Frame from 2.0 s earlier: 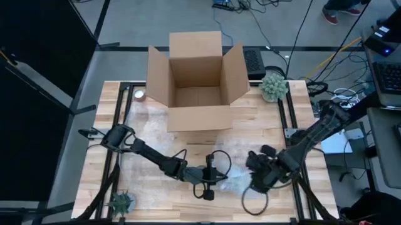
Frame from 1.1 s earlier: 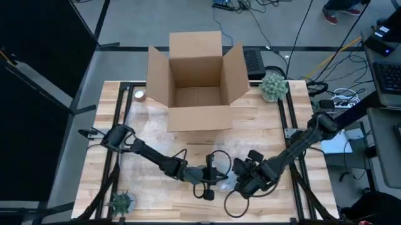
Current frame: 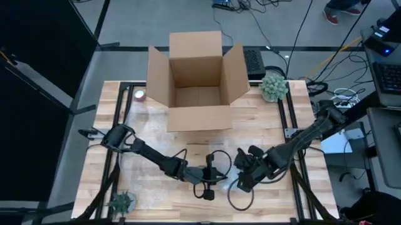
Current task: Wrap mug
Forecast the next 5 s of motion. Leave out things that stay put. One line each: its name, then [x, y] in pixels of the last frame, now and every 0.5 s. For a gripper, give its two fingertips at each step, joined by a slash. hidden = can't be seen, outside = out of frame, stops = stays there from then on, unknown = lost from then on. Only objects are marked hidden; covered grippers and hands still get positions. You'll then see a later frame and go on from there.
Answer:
left gripper: [227, 176]/[227, 178] [227, 176]/[227, 178] [227, 176]/[227, 178] [226, 169]/[226, 173] [228, 164]/[227, 170] [229, 168]/[228, 172] [229, 172]/[228, 174] stops
right gripper: [237, 168]/[240, 174] [235, 168]/[238, 174] [228, 174]/[231, 179] [227, 174]/[230, 178] [228, 174]/[231, 178] [227, 173]/[230, 177] stops

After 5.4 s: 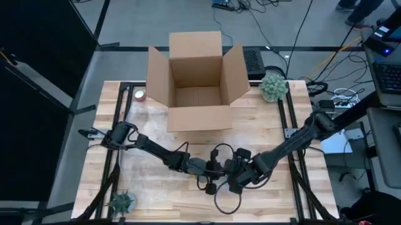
right gripper: [226, 171]/[228, 176] [228, 170]/[230, 175] [232, 167]/[234, 172] [224, 170]/[227, 176] [231, 167]/[233, 173] [232, 170]/[234, 176] stops

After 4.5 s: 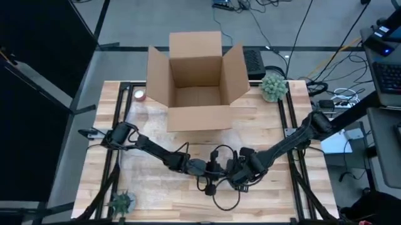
white mug: [202, 174] [202, 174] [203, 174] [204, 174] [204, 174] [204, 174] [198, 171] hidden hidden hidden [152, 168]
left gripper: [229, 174]/[229, 176] [230, 174]/[229, 176] [231, 174]/[230, 176] [216, 169]/[216, 173] [202, 164]/[202, 170] [203, 166]/[202, 173] [199, 164]/[198, 168] [173, 162]/[172, 166] [156, 161]/[154, 165] [161, 161]/[160, 166] [189, 159]/[189, 167]
right gripper: [229, 172]/[231, 175] [230, 171]/[232, 174] [237, 167]/[239, 169] [239, 167]/[240, 169] stops

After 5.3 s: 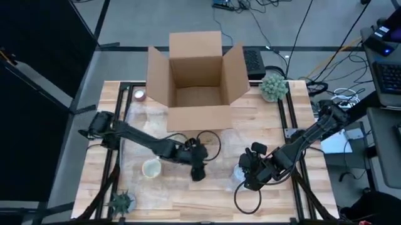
bubble wrap sheet: [227, 161] [227, 161] [227, 162] [228, 164] [229, 167] [231, 171] [229, 171] [227, 170] stops
left gripper: [207, 157]/[207, 164] [209, 151]/[208, 158] [211, 145]/[210, 151] [216, 147]/[215, 151] [222, 154]/[221, 157] [228, 160]/[228, 162] [228, 167]/[227, 169] [227, 172]/[226, 174] stops
right gripper: [241, 166]/[242, 168] [241, 167]/[243, 168] [242, 167]/[243, 169] [241, 169]/[242, 172] [239, 171]/[241, 176] [237, 174]/[240, 181] [234, 170]/[237, 178] [229, 165]/[233, 174] [226, 161]/[229, 171] [233, 164]/[231, 174] [236, 165]/[232, 174]

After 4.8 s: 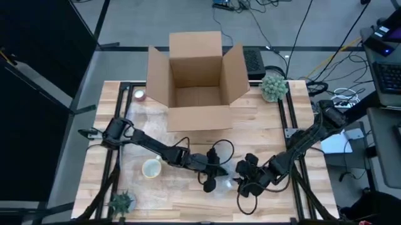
left gripper: [229, 173]/[228, 175] [229, 172]/[228, 174] [229, 172]/[229, 174] [230, 172]/[229, 174] [226, 170]/[226, 172] [216, 166]/[216, 167] [212, 167]/[211, 170] [207, 168]/[205, 175] [208, 166]/[205, 175] [226, 168]/[222, 177] [225, 168]/[222, 177]
right gripper: [237, 169]/[232, 179] [236, 158]/[231, 166] [232, 153]/[228, 160] [229, 160]/[225, 165] [229, 167]/[227, 169] [227, 167]/[226, 169] [227, 167]/[226, 169] [227, 166]/[227, 168] [227, 166]/[227, 168] [226, 166]/[226, 168] [222, 166]/[221, 168]

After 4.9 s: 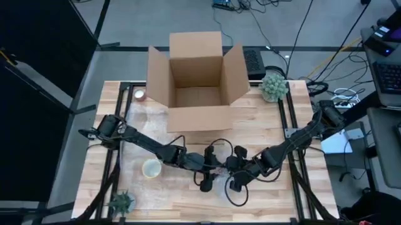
bubble wrap sheet: [226, 174] [224, 176] [222, 178] [223, 177] [222, 176] [215, 173] [214, 172] [217, 172] [222, 171] [225, 172] [226, 173]
left gripper: [226, 166]/[223, 176] [222, 173]/[219, 182] [221, 173]/[218, 182] [221, 170]/[219, 179] [222, 168]/[220, 178] [218, 172]/[215, 182] [218, 172]/[215, 182] [221, 169]/[220, 179] stops
right gripper: [224, 164]/[223, 166] [214, 173]/[213, 174] [210, 171]/[209, 173] [210, 169]/[209, 171] [209, 169]/[208, 171] [208, 172]/[208, 174] [209, 172]/[208, 174] [212, 170]/[211, 172] [221, 163]/[222, 165] [228, 157]/[228, 160] [229, 156]/[229, 158]

